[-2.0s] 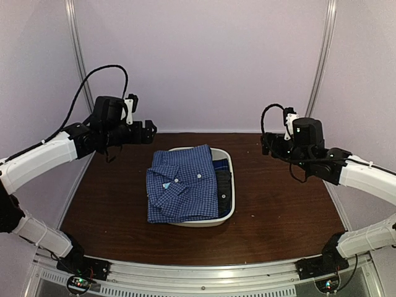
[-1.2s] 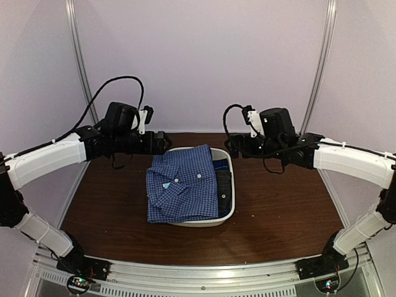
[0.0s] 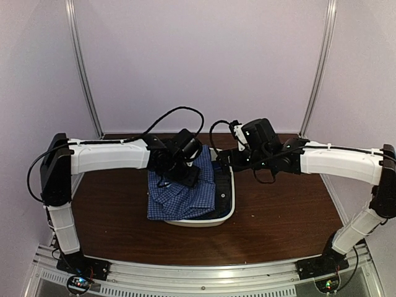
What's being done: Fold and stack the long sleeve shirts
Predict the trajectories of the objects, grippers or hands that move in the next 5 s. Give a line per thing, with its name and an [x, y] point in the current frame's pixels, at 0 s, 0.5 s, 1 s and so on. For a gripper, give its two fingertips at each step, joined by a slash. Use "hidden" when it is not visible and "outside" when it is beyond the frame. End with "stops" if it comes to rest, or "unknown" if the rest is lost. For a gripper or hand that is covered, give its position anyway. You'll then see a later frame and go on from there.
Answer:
blue checked shirt: [181, 184] [150, 160] [123, 140] [126, 154] [126, 162] [132, 164] [135, 167] [137, 170] [140, 172] [142, 173] [145, 175]
white plastic basket: [195, 187] [195, 187] [195, 187] [199, 187] [236, 184] [260, 184] [261, 184] [262, 184] [271, 185] [289, 186] [306, 186]
black and white plaid shirt: hidden hidden [181, 186] [186, 185] [229, 179] [245, 175] [253, 179] [255, 179] [264, 180] [283, 182] [302, 184]
dark grey shirt: [204, 194] [204, 194] [204, 194] [208, 194] [242, 192] [267, 190] [267, 190] [269, 190] [278, 191] [296, 191] [314, 191]
robot's left gripper: [184, 176]/[196, 180] [177, 159]/[178, 159] [116, 112]/[116, 112] [114, 125]/[114, 124] [118, 129]/[119, 129] [123, 134]/[124, 134] [125, 138]/[126, 138] [128, 141]/[129, 141] [132, 143]/[132, 143] [134, 145]/[135, 145] [137, 147]/[138, 147]
robot's right gripper: [218, 160]/[241, 154] [217, 162]/[241, 156] [196, 164]/[213, 160] [189, 180]/[202, 178] [252, 177]/[265, 180] [237, 151]/[254, 153] [201, 167]/[216, 166] [210, 171]/[226, 169] [207, 172]/[224, 169] [217, 178]/[234, 175] [245, 186]/[264, 186]

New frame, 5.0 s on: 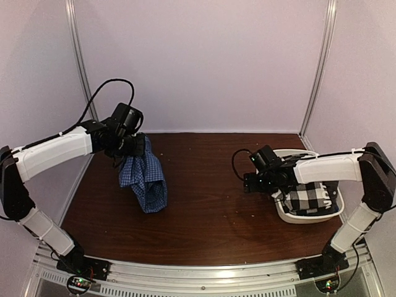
blue checked shirt: [144, 175] [166, 181] [187, 186] [193, 187] [193, 187] [193, 187] [194, 187] [199, 183] [205, 183] [205, 184] [198, 186]
robot's left gripper: [137, 147]/[138, 147] [150, 150]/[150, 150] [178, 150]/[189, 152] [149, 152]/[163, 152] [147, 171]/[159, 169] [142, 175]/[154, 172] [144, 176]/[155, 173] [164, 180]/[174, 178] [175, 184]/[175, 184] [179, 202]/[179, 202] [173, 202]/[186, 202]
robot's right gripper: [245, 186]/[264, 186] [241, 183]/[261, 182] [223, 162]/[243, 161] [194, 178]/[213, 172] [167, 207]/[184, 194] [170, 199]/[180, 191] [192, 164]/[193, 164] [239, 144]/[239, 144] [240, 145]/[240, 145] [223, 139]/[224, 139] [209, 135]/[222, 132]

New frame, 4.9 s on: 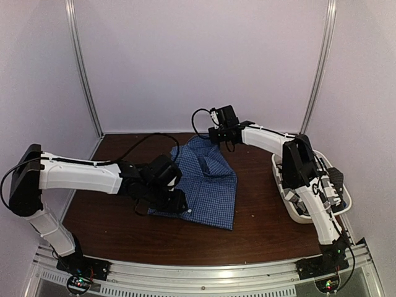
robot's left gripper: [175, 207]/[187, 208] [152, 175]/[167, 173] [154, 185]/[167, 183] [161, 197]/[169, 196] [168, 198]/[169, 198] [166, 191]/[166, 191] [162, 189]/[169, 189] [164, 178]/[172, 177] [163, 180]/[170, 180] [165, 182]/[170, 182] [160, 181]/[168, 180]
robot's right gripper: [212, 135]/[220, 133] [210, 130]/[229, 125] [211, 164]/[223, 161] [214, 169]/[224, 167] [210, 161]/[222, 158] [216, 147]/[231, 145] [226, 172]/[239, 169] [226, 174]/[237, 172] [227, 175]/[235, 173] [230, 173]/[230, 172] [229, 170]/[229, 170]

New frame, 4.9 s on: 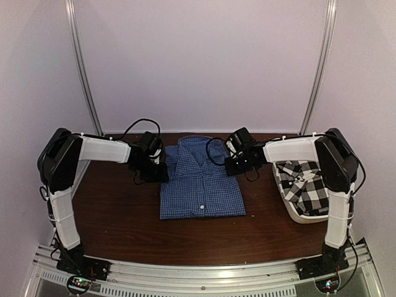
blue checked shirt: [200, 180] [200, 180] [200, 181] [203, 213] [203, 213] [203, 213] [203, 213] [203, 213] [203, 213] [201, 211] [200, 201]
robot's left gripper: [159, 180]/[168, 180] [168, 177]/[168, 177] [181, 204]/[181, 204] [156, 235]/[163, 237] [164, 192]/[174, 193] [168, 191]/[177, 192] [168, 193]/[176, 193] [174, 191]/[174, 191] [172, 186]/[172, 186] [156, 169]/[156, 169] [106, 100]/[106, 100]
robot's right gripper: [229, 170]/[229, 170] [228, 168]/[228, 168] [230, 200]/[230, 200] [243, 233]/[253, 228] [220, 197]/[234, 193] [210, 187]/[225, 182] [208, 190]/[223, 185] [201, 189]/[217, 183] [205, 194]/[216, 191] [218, 182]/[218, 182] [263, 116]/[263, 116]

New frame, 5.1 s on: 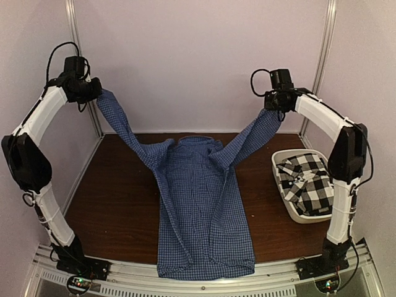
blue checked shirt: [199, 197] [199, 200] [202, 202] stops
robot's left gripper: [100, 93]/[100, 93] [91, 95]/[91, 95] [89, 105]/[89, 105] [96, 119]/[105, 117] [139, 144]/[145, 142] [142, 162]/[148, 160] [136, 167]/[141, 165] stops
robot's right gripper: [274, 102]/[274, 102] [299, 100]/[299, 100] [308, 107]/[309, 108] [271, 118]/[282, 118] [248, 140]/[251, 140] [237, 160]/[239, 160] [250, 152]/[253, 152] [241, 153]/[248, 154] [242, 158]/[248, 158] [245, 157]/[245, 157] [255, 149]/[255, 149]

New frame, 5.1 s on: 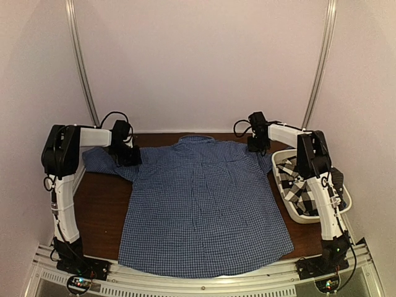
robot's left gripper: [137, 164]/[142, 163] [134, 160]/[140, 158] [107, 143]/[114, 139] [109, 154]/[115, 151] [110, 156]/[115, 153] [114, 152]/[114, 152] [156, 160]/[157, 160] [152, 172]/[159, 173] [140, 176]/[148, 174] [125, 206]/[135, 203] [120, 231]/[131, 228]
robot's right gripper: [257, 148]/[257, 148] [264, 146]/[265, 146] [246, 131]/[257, 132] [229, 130]/[241, 130] [229, 136]/[240, 136] [231, 139]/[242, 139] [231, 145]/[243, 144] [214, 151]/[227, 149] [183, 175]/[196, 171] [180, 179]/[192, 176] [181, 182]/[191, 180]

